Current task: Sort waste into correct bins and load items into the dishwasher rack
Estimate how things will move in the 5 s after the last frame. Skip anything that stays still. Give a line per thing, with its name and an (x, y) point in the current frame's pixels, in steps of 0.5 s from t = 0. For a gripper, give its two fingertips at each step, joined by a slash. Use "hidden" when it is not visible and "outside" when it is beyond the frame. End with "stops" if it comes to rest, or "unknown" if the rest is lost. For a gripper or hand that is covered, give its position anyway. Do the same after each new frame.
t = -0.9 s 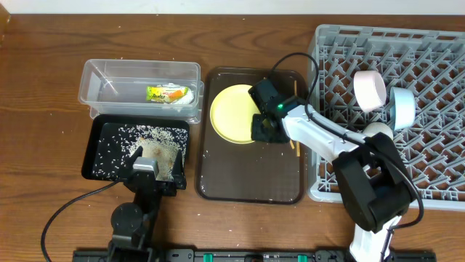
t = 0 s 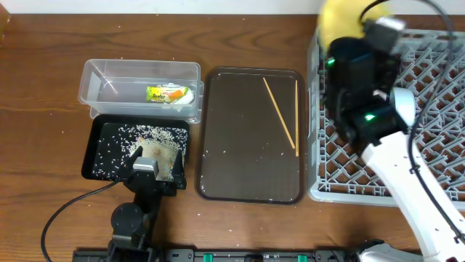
yellow plate: (352, 19) (438, 22) (429, 48) (413, 59) stops
wooden chopstick: (279, 113) (279, 113) (279, 113) (279, 113) (279, 113) (277, 110) (282, 105) (323, 109) hidden hidden hidden
wooden chopstick: (296, 118) (296, 118) (296, 118) (296, 118) (296, 118) (296, 118) (296, 118) (296, 118) (296, 118) (297, 115) (300, 99)
robot's right gripper: (398, 43)/(398, 43) outside (439, 50)/(449, 52) (389, 22)/(413, 21) (277, 106)/(296, 96) (281, 130)/(283, 129) (294, 105)/(294, 105) (323, 117)/(335, 117) (279, 118)/(292, 114) (287, 124)/(299, 122) (286, 128)/(286, 128)

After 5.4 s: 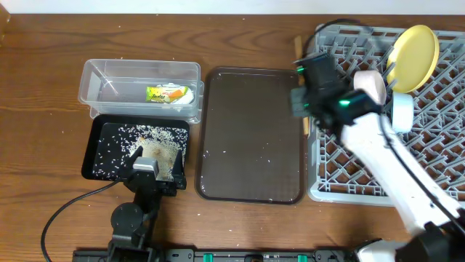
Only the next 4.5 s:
wooden chopstick: (302, 86) (328, 110) (324, 121) stops
robot's right gripper: (305, 96)/(305, 96) (320, 109)/(336, 109) (302, 126)/(341, 111) (341, 179)/(388, 161) (336, 166)/(378, 160) (330, 158)/(368, 153) (330, 152)/(369, 147) stops

